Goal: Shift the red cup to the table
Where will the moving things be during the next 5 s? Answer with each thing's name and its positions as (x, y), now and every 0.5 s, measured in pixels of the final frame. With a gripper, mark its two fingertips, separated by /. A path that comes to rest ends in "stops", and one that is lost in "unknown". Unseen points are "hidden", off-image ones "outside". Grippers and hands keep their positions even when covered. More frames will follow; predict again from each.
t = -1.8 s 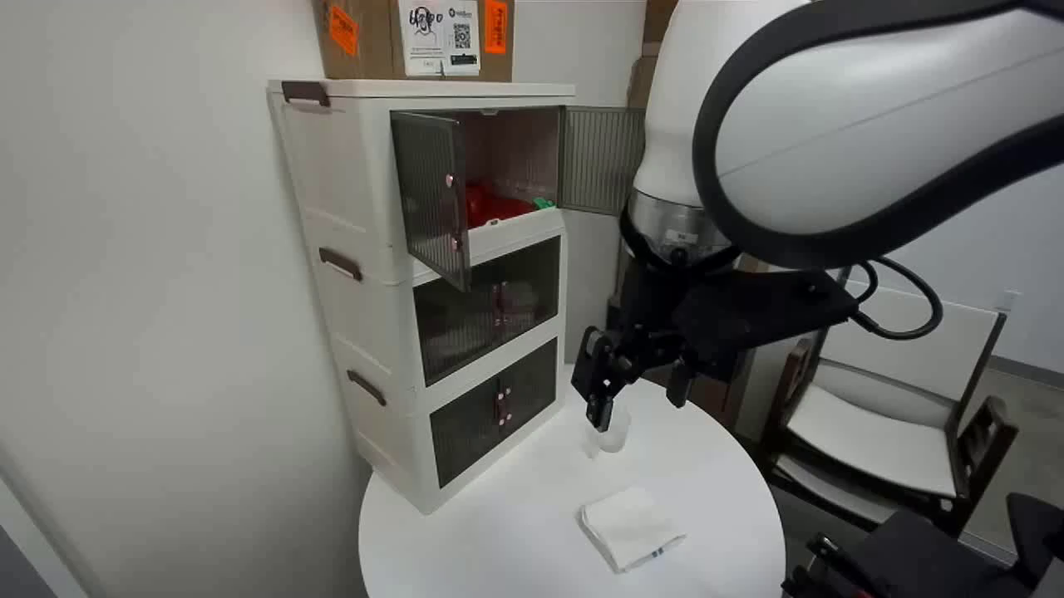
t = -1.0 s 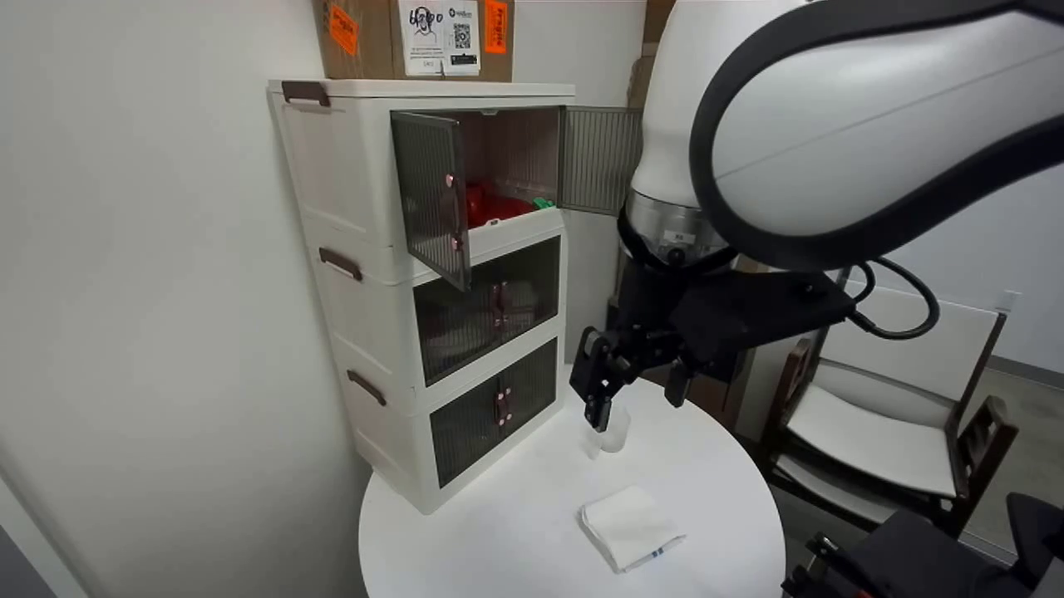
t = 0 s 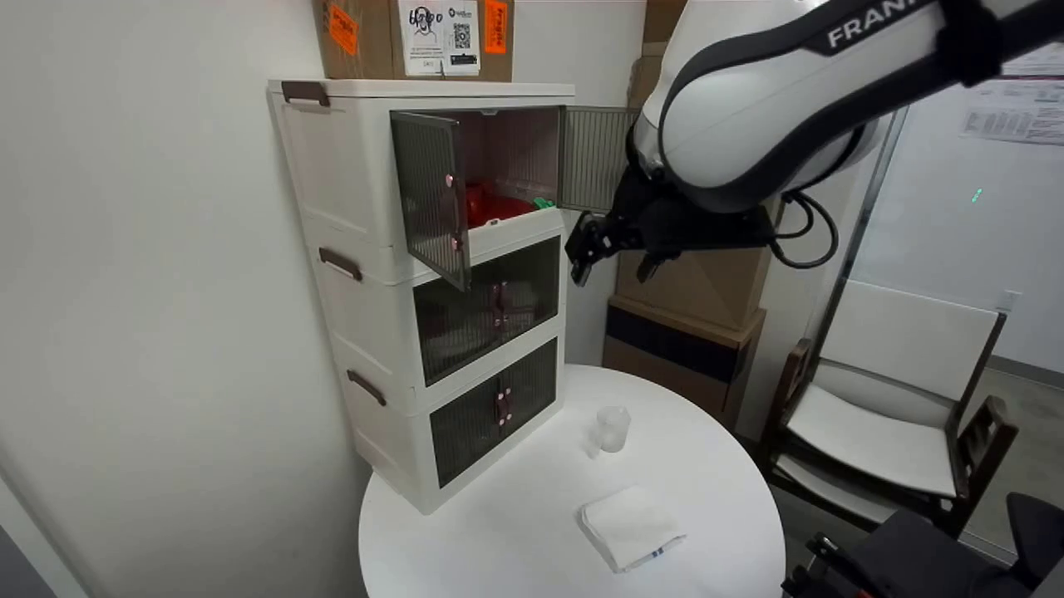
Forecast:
gripper: (636, 277)/(579, 281) (600, 234)/(548, 230) (556, 223)/(510, 214) (549, 220)/(503, 210) (548, 221)/(503, 213) (545, 211)/(501, 206) (533, 208)/(490, 203) (522, 206)/(481, 202) (515, 209)/(474, 204) (504, 207)/(465, 202) (495, 207)/(457, 204)

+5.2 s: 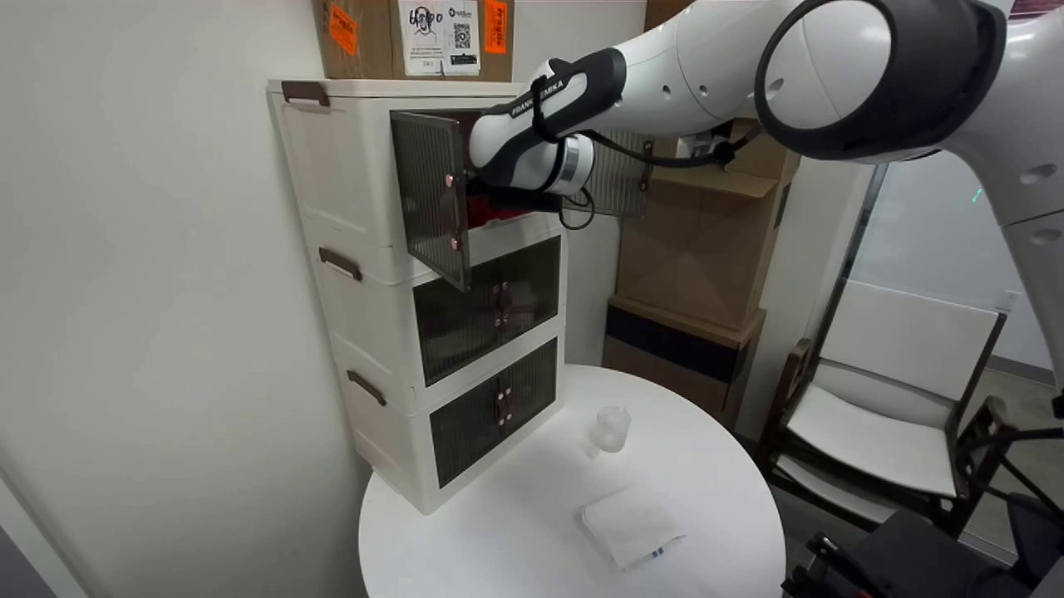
red cup: (472, 204) (472, 204) (472, 204) (472, 204) (472, 203) (470, 199) (469, 194) (472, 190) (497, 198) (553, 202) (573, 273)
gripper: (493, 209)/(454, 206) (487, 210)/(448, 208) (474, 210)/(450, 208) (461, 210)/(455, 209) (459, 210)/(453, 210) (467, 208)/(461, 208) (472, 205)/(465, 205) (479, 189)/(473, 189) (516, 203)/(509, 202) (556, 213)/(549, 213) (572, 281)/(565, 280)

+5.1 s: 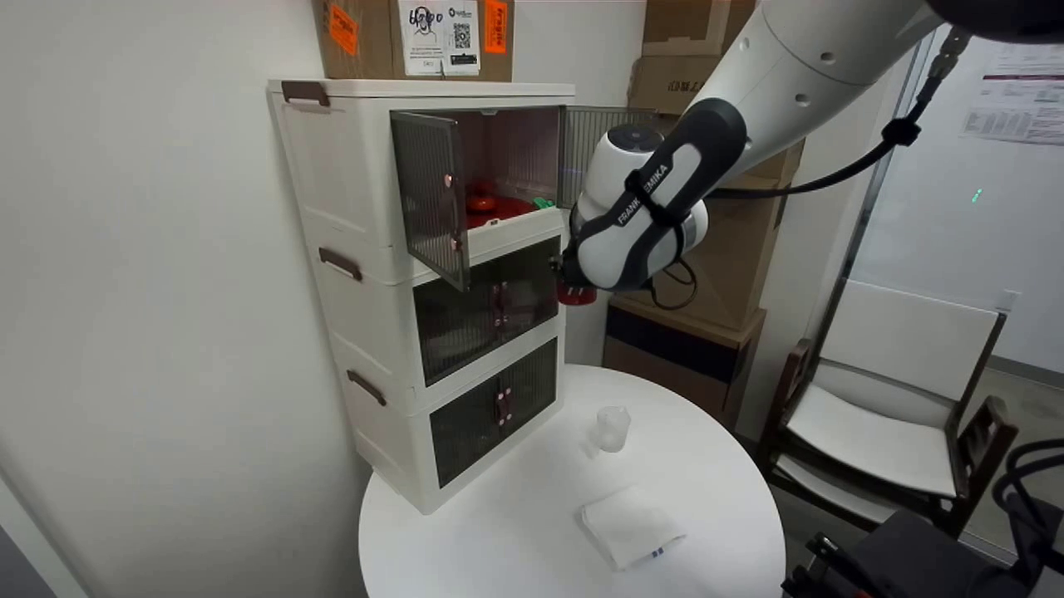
red cup: (575, 282) (619, 336) hidden (653, 444) (642, 448) (627, 448) (615, 448) stops
gripper: (575, 290)/(568, 290) (614, 346)/(608, 346) (615, 377)/(609, 377) (638, 434)/(632, 434) (635, 459)/(629, 458) (617, 453)/(611, 453) (603, 456)/(597, 455) (609, 456)/(582, 454) (597, 441)/(559, 441) (592, 383)/(553, 390) (573, 324)/(535, 333)

